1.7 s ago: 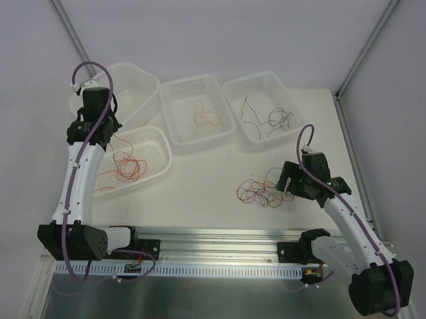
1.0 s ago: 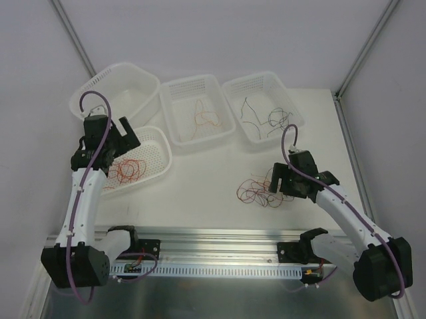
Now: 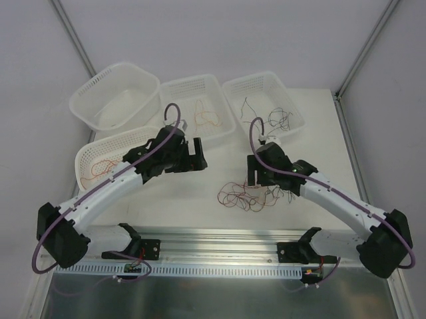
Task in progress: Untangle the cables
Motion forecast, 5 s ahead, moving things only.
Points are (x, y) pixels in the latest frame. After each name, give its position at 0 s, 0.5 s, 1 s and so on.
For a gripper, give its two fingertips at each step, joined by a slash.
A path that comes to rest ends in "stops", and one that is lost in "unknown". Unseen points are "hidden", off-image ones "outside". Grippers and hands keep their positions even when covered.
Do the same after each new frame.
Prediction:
light orange cable: (254, 194) (254, 192) (252, 190) (245, 182) (213, 159) (146, 127) (172, 108) (183, 111) (193, 114) stops
dark red cable: (241, 196) (241, 195) (240, 194) (234, 188) (239, 173) (252, 174) stops
black cable: (268, 195) (268, 195) (267, 195) (264, 190) (269, 186) (276, 187) stops
robot's left gripper: (184, 167)/(206, 165) (231, 172)/(251, 170) (247, 182)/(248, 182) (238, 170)/(239, 170) (187, 135)/(188, 135) (144, 85)/(145, 85) (163, 65)/(164, 65) (168, 51)/(168, 51) (176, 98)/(196, 97) (188, 121)/(211, 124) (201, 166)/(222, 172)
robot's right gripper: (249, 179)/(268, 178) (274, 185)/(293, 189) (270, 187)/(288, 192) (279, 194)/(280, 194) (292, 196)/(292, 196) (299, 192)/(299, 192) (287, 189)/(303, 197) (283, 186)/(302, 196) (282, 188)/(301, 196) (275, 187)/(295, 194) (279, 187)/(299, 193)

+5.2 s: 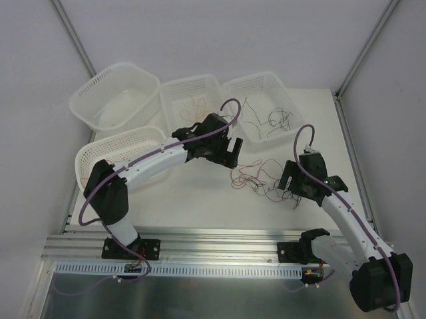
dark red cable: (252, 175) (253, 176) (253, 176) (241, 179) (219, 162) (195, 136) (195, 148) (206, 162) (222, 181) (220, 185) (219, 185)
black cable: (276, 189) (276, 189) (276, 189) (273, 190) (271, 179) (278, 159) (298, 164) (281, 170) (279, 174) (276, 175) (273, 177)
robot's left gripper: (216, 157)/(237, 165) (242, 157)/(256, 167) (248, 163)/(249, 164) (224, 163)/(224, 164) (184, 143)/(184, 143) (115, 113)/(116, 113) (113, 116)/(114, 116) (179, 149)/(180, 149) (195, 171)/(215, 176) (220, 161)/(239, 171) (227, 152)/(240, 163)
robot's right gripper: (280, 185)/(300, 192) (280, 186)/(300, 192) (278, 187)/(298, 194) (278, 194)/(292, 199) (294, 193)/(294, 193) (330, 166)/(330, 166) (338, 156)/(338, 156) (311, 164)/(311, 164) (308, 165)/(308, 165) (302, 166)/(302, 166) (297, 167)/(297, 167)

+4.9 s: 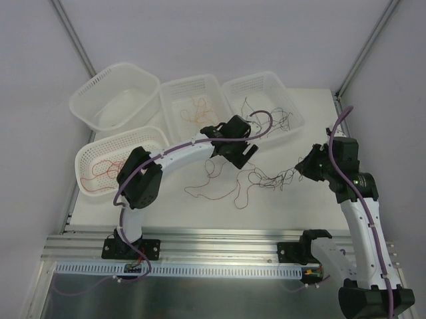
dark red cable: (220, 185) (218, 183) (196, 147) (179, 159) (163, 160) (171, 171) (174, 179) (175, 180) (174, 180) (172, 178) (168, 176)
black cable: (274, 177) (272, 177) (270, 159) (265, 167) (263, 171) (258, 186) (250, 189) (250, 190) (250, 190) (256, 189) (280, 173)
robot's left gripper: (229, 152)/(243, 164) (231, 157)/(232, 158) (178, 121)/(178, 121) (123, 119)/(124, 119) (96, 131)/(97, 130) (138, 140)/(139, 139) (157, 144)/(158, 144) (155, 147)/(155, 147) (153, 148)/(154, 148) (141, 150)/(142, 150) (117, 156)/(118, 155)
robot's right gripper: (297, 166)/(297, 166) (296, 169)/(296, 169) (317, 170)/(317, 170) (334, 173)/(334, 173) (334, 175)/(334, 175) (315, 172)/(322, 175) (269, 167)/(282, 166) (231, 183)/(239, 178) (231, 181)/(238, 179) (246, 178)/(246, 178) (323, 156)/(323, 156)

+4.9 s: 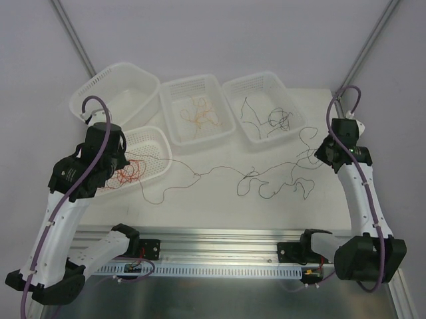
dark red cable: (168, 176) (172, 177) (186, 183) (201, 189) (201, 189) (201, 189) (201, 191) (202, 192) (201, 192) (196, 188) (185, 181)
black cable: (281, 173) (275, 177) stops
robot's left gripper: (118, 155)/(119, 155) (129, 153)/(129, 153) (160, 172)/(167, 171) (185, 162)/(203, 170) (223, 164)/(234, 170) (213, 173)/(228, 180) (206, 177)/(223, 179) (207, 180)/(221, 178) (211, 183)/(217, 182) (211, 177)/(212, 177) (177, 158)/(178, 158)
robot's right gripper: (322, 156)/(322, 156) (311, 157)/(311, 157) (301, 166)/(301, 166) (295, 161)/(295, 161) (291, 161)/(291, 161) (293, 163)/(293, 163) (292, 165)/(292, 165) (291, 167)/(291, 167) (290, 168)/(290, 168) (295, 169)/(295, 169) (313, 173)/(313, 173)

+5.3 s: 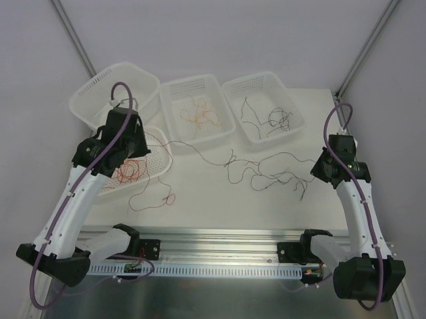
dark red cable: (170, 173) (166, 177) (162, 181) (158, 184) (158, 184) (157, 184) (154, 180) (149, 181) (145, 184) stops
black cable: (272, 173) (262, 177) (252, 181) (244, 184) (244, 184) (244, 187) (248, 187) (255, 184) (252, 184) (242, 187) (241, 188)
robot's left gripper: (145, 146)/(146, 146) (120, 149)/(121, 149) (145, 160)/(146, 160) (148, 159)/(148, 159) (147, 159)/(148, 159) (143, 158)/(144, 158) (126, 158)/(127, 158) (120, 161)/(121, 160) (125, 163)/(126, 162) (129, 163)/(129, 163) (131, 163)/(131, 163)
robot's right gripper: (317, 173)/(317, 173) (326, 172)/(326, 172) (294, 170)/(307, 175) (245, 177)/(255, 172) (230, 193)/(237, 185) (234, 193)/(234, 193) (249, 182)/(249, 182) (282, 158)/(282, 158) (279, 161)/(288, 162) (232, 176)/(243, 168) (206, 185)/(213, 173)

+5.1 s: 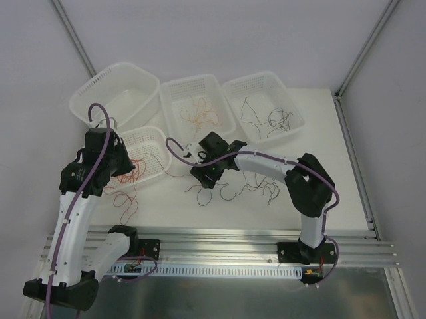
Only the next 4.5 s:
dark red cable: (145, 185) (146, 185) (147, 182) (148, 178) (152, 172) (168, 152) (168, 106) (132, 94) (108, 89) (118, 105)
black cable: (241, 188) (241, 189) (251, 186) (261, 184) (267, 183) (259, 185) stops
robot's left gripper: (131, 163)/(131, 163) (127, 163)/(128, 162) (120, 167)/(121, 167) (120, 170)/(121, 169) (140, 149)/(141, 149) (164, 129)/(164, 129) (163, 65)/(163, 65) (123, 38)/(123, 38) (95, 40)/(95, 39) (103, 86)/(123, 72)
robot's right gripper: (205, 186)/(211, 175) (210, 188)/(210, 188) (257, 155)/(257, 155) (278, 136)/(278, 136) (266, 167)/(276, 168) (261, 174)/(280, 174) (265, 176)/(285, 175) (263, 181)/(283, 179) (261, 185)/(280, 182) (262, 186)/(282, 183)

